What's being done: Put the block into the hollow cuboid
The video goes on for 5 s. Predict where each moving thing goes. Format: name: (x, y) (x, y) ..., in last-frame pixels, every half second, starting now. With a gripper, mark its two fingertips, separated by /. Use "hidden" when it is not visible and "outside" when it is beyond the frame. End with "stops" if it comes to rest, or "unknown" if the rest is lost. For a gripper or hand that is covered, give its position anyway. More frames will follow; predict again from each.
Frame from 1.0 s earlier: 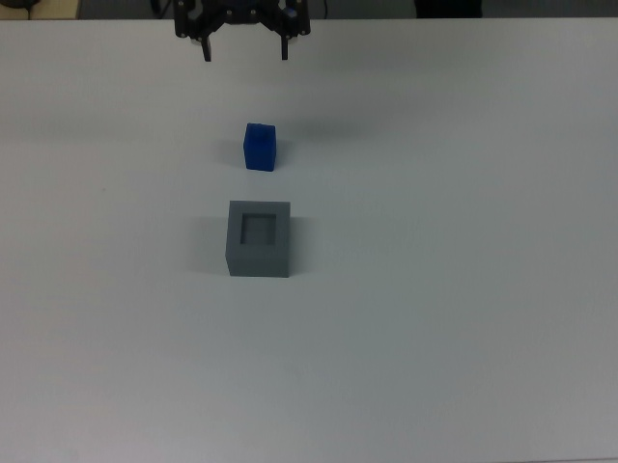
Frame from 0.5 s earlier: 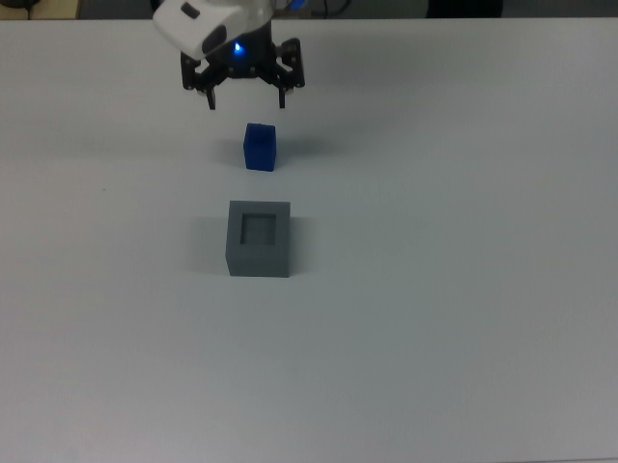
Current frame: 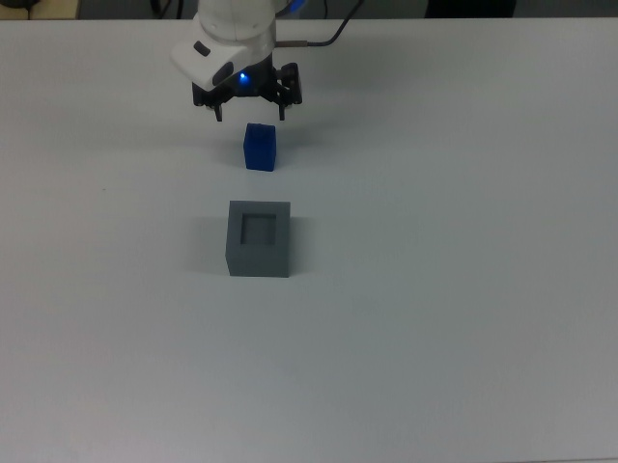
blue block: (260, 147) (260, 147) (258, 147) (258, 147) (253, 142) (241, 128) (240, 186) (251, 219) (253, 219) (261, 223) (260, 223)
gripper: (224, 118)/(281, 116) (227, 124)/(280, 126) (232, 142)/(276, 145) (233, 141)/(277, 145) (244, 138)/(272, 141) (230, 109)/(262, 112) (222, 177)/(256, 181) (235, 211)/(268, 213) (237, 211)/(270, 212) (247, 213)/(279, 214) (234, 211)/(287, 212)

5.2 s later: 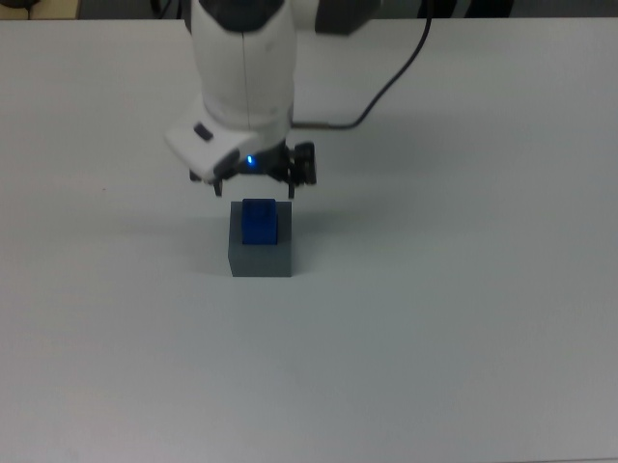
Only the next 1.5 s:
gripper: (223, 190)/(289, 192) (207, 70)/(277, 73) (205, 45)/(274, 49) (205, 46)/(274, 51)

